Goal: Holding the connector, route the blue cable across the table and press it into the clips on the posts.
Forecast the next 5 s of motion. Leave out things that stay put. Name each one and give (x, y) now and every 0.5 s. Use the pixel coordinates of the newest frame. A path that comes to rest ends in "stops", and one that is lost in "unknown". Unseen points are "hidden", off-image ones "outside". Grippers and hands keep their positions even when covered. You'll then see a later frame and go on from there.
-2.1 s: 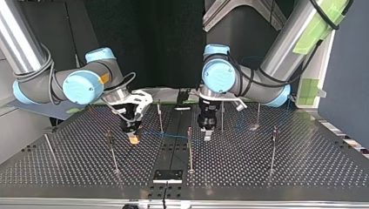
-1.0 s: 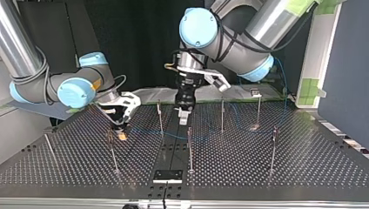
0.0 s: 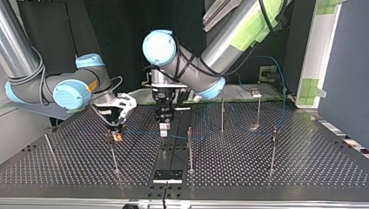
blue cable with connector: (224, 118) (224, 119) (224, 119) (223, 119) (223, 117) (223, 115) (223, 113) (223, 111) (220, 109) (217, 109) (216, 112)
robot's left gripper: (166, 132) (173, 144) (171, 150) (171, 145) (172, 135) (164, 127) (169, 119) (168, 105) (174, 90) (172, 91) (172, 102)
robot's right gripper: (121, 133) (121, 133) (121, 133) (120, 133) (121, 129) (126, 115) (126, 111) (130, 106) (134, 103) (134, 102) (130, 104)

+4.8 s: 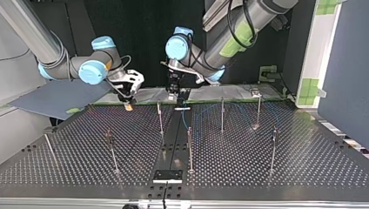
blue cable with connector: (216, 111) (215, 114) (212, 116) (210, 116) (209, 117) stops
robot's left gripper: (171, 99) (174, 109) (176, 120) (176, 120) (174, 112) (166, 101) (153, 91) (143, 87) (148, 92) (144, 105) (143, 113)
robot's right gripper: (131, 104) (128, 105) (120, 109) (113, 112) (116, 114) (119, 118) stops

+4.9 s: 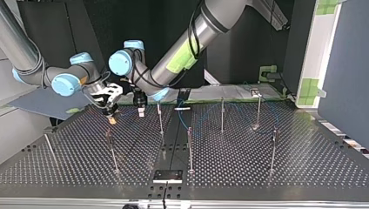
blue cable with connector: (207, 117) (206, 117) (206, 117) (204, 117) (200, 118) (196, 119) (194, 119) stops
robot's left gripper: (142, 113) (145, 112) (141, 114) (140, 115) (135, 122) (131, 128) (129, 129) (122, 124) (129, 136) (139, 140) (134, 137)
robot's right gripper: (116, 117) (115, 118) (115, 118) (108, 123) (98, 131) (86, 139) (84, 139) (83, 139) (84, 140) stops

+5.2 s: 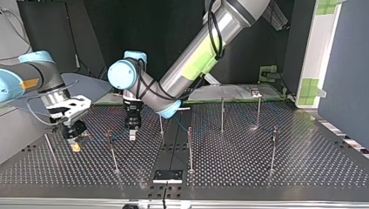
robot's left gripper: (133, 136) (133, 131) (120, 124) (130, 123) (140, 121) (152, 106) (158, 97) (165, 88) (172, 79) (179, 71) (187, 62)

